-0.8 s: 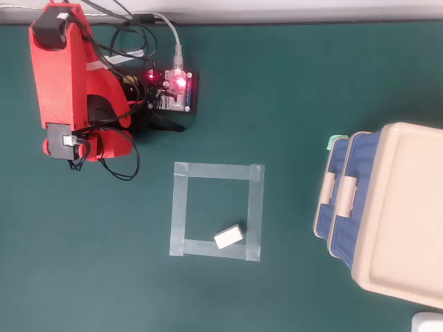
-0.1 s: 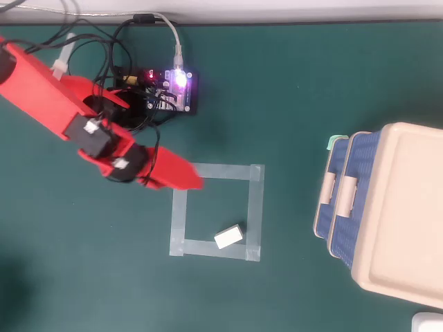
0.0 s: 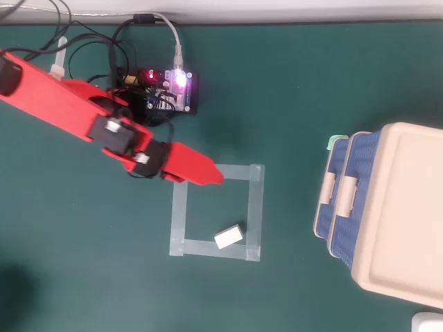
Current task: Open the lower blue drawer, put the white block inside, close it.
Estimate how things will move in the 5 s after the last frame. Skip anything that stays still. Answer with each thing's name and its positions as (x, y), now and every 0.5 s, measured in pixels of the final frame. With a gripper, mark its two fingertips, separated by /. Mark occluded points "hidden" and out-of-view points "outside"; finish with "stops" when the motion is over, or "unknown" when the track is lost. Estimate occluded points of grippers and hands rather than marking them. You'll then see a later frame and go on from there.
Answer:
white block: (228, 237) (228, 237) (228, 237) (228, 237) (228, 237) (228, 237) (228, 237) (228, 237) (228, 233) (231, 231) (276, 204)
blue drawer with beige handle: (375, 197) (375, 197) (375, 197) (375, 197) (356, 194) (309, 187) stops
gripper: (207, 180)/(220, 180) (294, 198)/(301, 193) (324, 193)/(331, 189) (331, 186)/(338, 183) (329, 186)/(332, 185) (258, 180)/(260, 180) (196, 184)/(211, 191) (210, 234)/(221, 252) (214, 229)/(225, 245) (223, 234)/(227, 239) (260, 220)/(266, 225)

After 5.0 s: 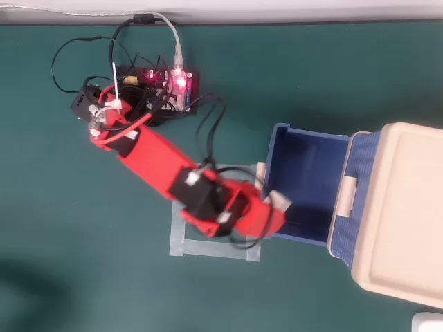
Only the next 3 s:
white block: (276, 204) hidden hidden (318, 211) hidden hidden hidden
blue drawer with beige handle: (308, 187) (308, 187) (314, 187) (340, 191) (375, 197) stops
gripper: (260, 220)/(266, 225) (286, 187)/(299, 195) (219, 165)/(240, 174) (276, 184)/(296, 191) (268, 173)/(290, 178) (105, 176)/(127, 180) (109, 143)/(129, 143)

